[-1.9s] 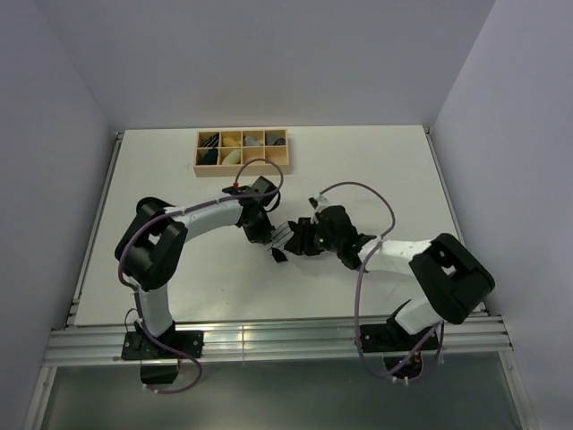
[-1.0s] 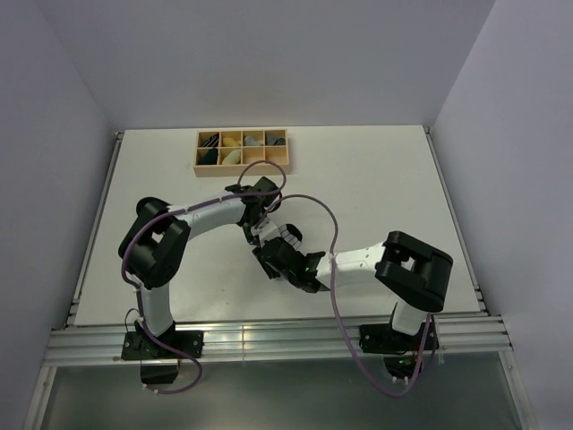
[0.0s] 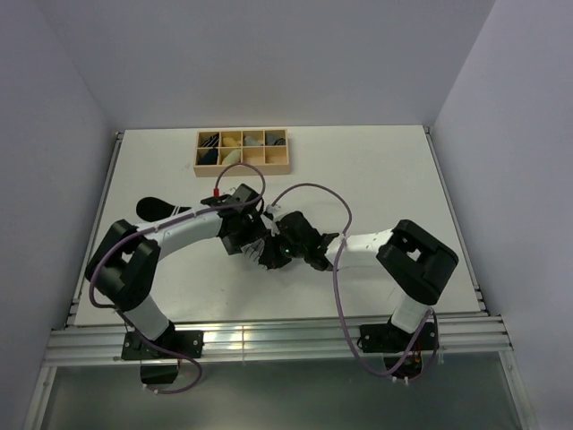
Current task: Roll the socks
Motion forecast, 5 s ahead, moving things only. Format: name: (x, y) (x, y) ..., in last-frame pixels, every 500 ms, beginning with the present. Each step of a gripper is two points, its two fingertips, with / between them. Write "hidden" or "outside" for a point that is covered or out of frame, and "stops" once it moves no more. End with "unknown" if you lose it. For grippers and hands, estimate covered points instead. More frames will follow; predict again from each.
white striped sock: (261, 248) (261, 249) (261, 248) (263, 247) (267, 244) (268, 242) stops
robot's left gripper: (243, 251)/(264, 239) (239, 258)/(259, 243) (241, 257)/(256, 243) (248, 251)/(253, 247) (256, 242)/(256, 242) (259, 239)/(259, 239) (260, 239)/(260, 239) (257, 239)/(263, 236) (245, 240)/(265, 228) (250, 244)/(265, 234) (262, 236)/(262, 236)
robot's right gripper: (261, 260)/(261, 260) (265, 258)/(265, 258) (263, 256)/(263, 256) (264, 255)/(264, 255) (271, 244)/(279, 243) (262, 256)/(273, 247) (264, 260)/(273, 251) (269, 254)/(269, 254) (271, 252)/(271, 252) (271, 251)/(271, 251) (272, 249)/(277, 250)

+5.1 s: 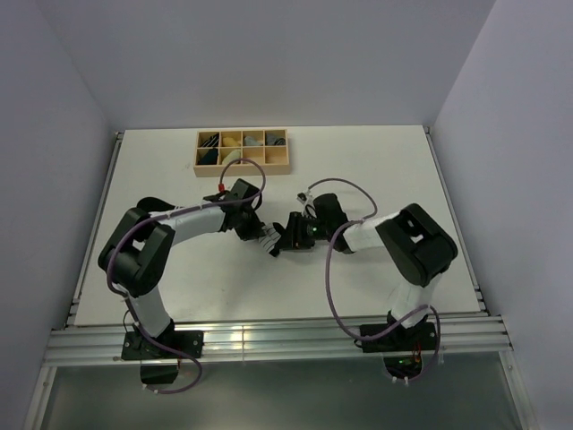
robot's left gripper: (262, 235)/(262, 235) (260, 238)/(260, 238) (260, 240)/(260, 240) (260, 240)/(261, 239) (246, 245)/(266, 233) (250, 240)/(268, 227) (258, 242)/(269, 234) (267, 236)/(268, 236) stops
robot's right gripper: (275, 246)/(281, 246) (261, 249)/(273, 242) (262, 255)/(273, 247) (265, 254)/(269, 250) (271, 252)/(275, 251) (274, 251)/(276, 252) (274, 251)/(276, 252) (280, 246)/(287, 247) (266, 249)/(280, 243) (268, 259)/(281, 251) (275, 254)/(275, 254)

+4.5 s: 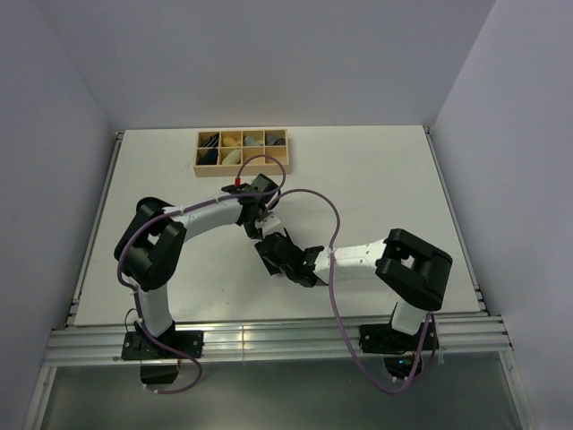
robot's left gripper: (267, 238)/(267, 238) (268, 238)/(269, 237) (257, 243)/(275, 233) (264, 243)/(277, 235) (272, 241)/(277, 238) (272, 240)/(274, 238) (271, 240)/(273, 239) (271, 241)/(273, 239) (267, 243)/(276, 237) (269, 243)/(280, 235) (270, 242)/(282, 233)
robot's right gripper: (268, 258)/(281, 250) (275, 254)/(275, 254) (279, 252)/(279, 252) (280, 252)/(281, 252) (281, 252)/(282, 253) (280, 242)/(293, 240) (270, 250)/(285, 243) (271, 253)/(284, 246) (278, 249)/(279, 248) (279, 248)/(281, 247) (280, 245)/(282, 245)

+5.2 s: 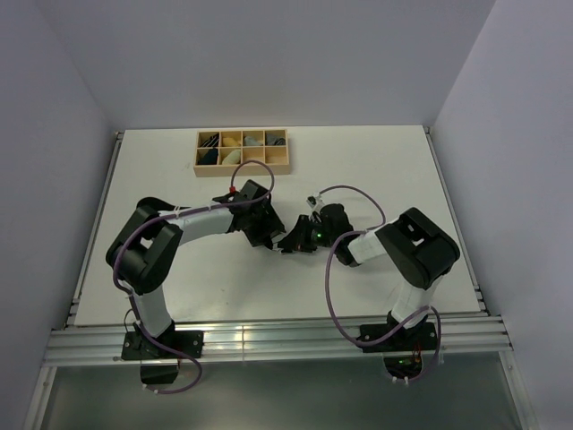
white striped sock: (278, 242) (278, 241) (275, 238) (270, 233) (264, 229) (253, 183) (248, 153) (252, 154) (256, 156) (257, 161) (256, 162)
robot's left gripper: (269, 242)/(284, 231) (272, 242)/(286, 230) (277, 240)/(282, 234) (274, 235)/(279, 230) (261, 226)/(267, 222) (251, 160)/(257, 156) (239, 148)/(244, 144) (243, 146)/(249, 143) (252, 151)/(258, 147) (253, 160)/(258, 156) (252, 162)/(257, 158)
robot's right gripper: (279, 244)/(281, 244) (278, 240)/(280, 241) (278, 242)/(280, 242) (277, 239)/(282, 240) (289, 235)/(298, 235) (311, 219)/(329, 218) (346, 213)/(375, 220) (357, 220)/(387, 230) (358, 220)/(388, 229) (362, 221)/(392, 230) (363, 223)/(393, 232)

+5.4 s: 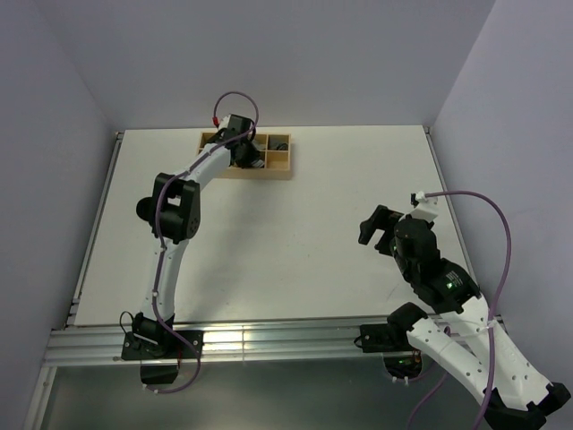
white striped sock: (256, 163) (249, 169) (244, 173) (238, 177) (233, 180) (230, 182) (229, 181) (227, 181) (228, 183) (232, 176) (231, 165)
wooden compartment tray: (244, 156) (239, 161) (235, 164) (232, 168) (230, 172) (229, 175) (229, 176) (228, 176) (229, 176) (227, 168) (222, 160)
robot's left gripper: (251, 164)/(256, 161) (244, 173)/(249, 169) (241, 175)/(252, 168) (230, 180)/(246, 170) (226, 185)/(241, 176) (221, 187)/(236, 178) (219, 178)/(233, 170) (221, 173)/(228, 169) (225, 181)/(227, 180) (229, 174)/(233, 171) (228, 160)/(235, 152)

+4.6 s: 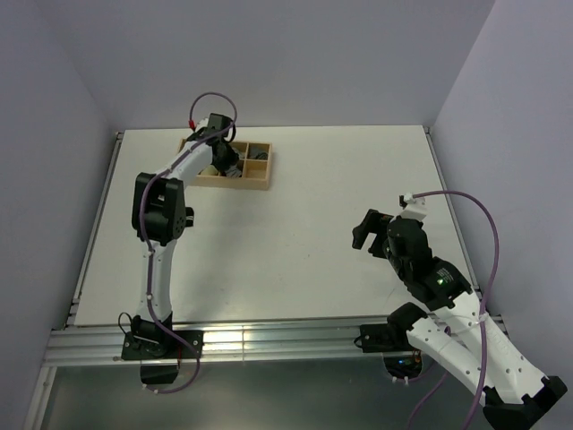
black sock with white cuff stripes: (166, 213) (166, 213) (166, 213) (169, 213) (232, 228) (272, 240) (279, 241) (290, 228) stops
robot's left gripper: (228, 169)/(234, 164) (225, 161)/(234, 151) (184, 178)/(202, 159) (180, 217)/(198, 201) (219, 213)/(240, 204) (262, 246)/(286, 247) (277, 231)/(299, 231) (298, 213)/(319, 213) (267, 191)/(290, 182) (183, 212)/(207, 195) (184, 224)/(207, 209)
robot's right gripper: (355, 229)/(385, 236) (355, 229)/(385, 236) (354, 231)/(383, 236) (343, 238)/(370, 240) (339, 239)/(366, 239) (334, 235)/(361, 236) (331, 233)/(357, 234) (332, 235)/(357, 236) (311, 237)/(334, 235) (261, 242)/(282, 237) (266, 252)/(286, 246)

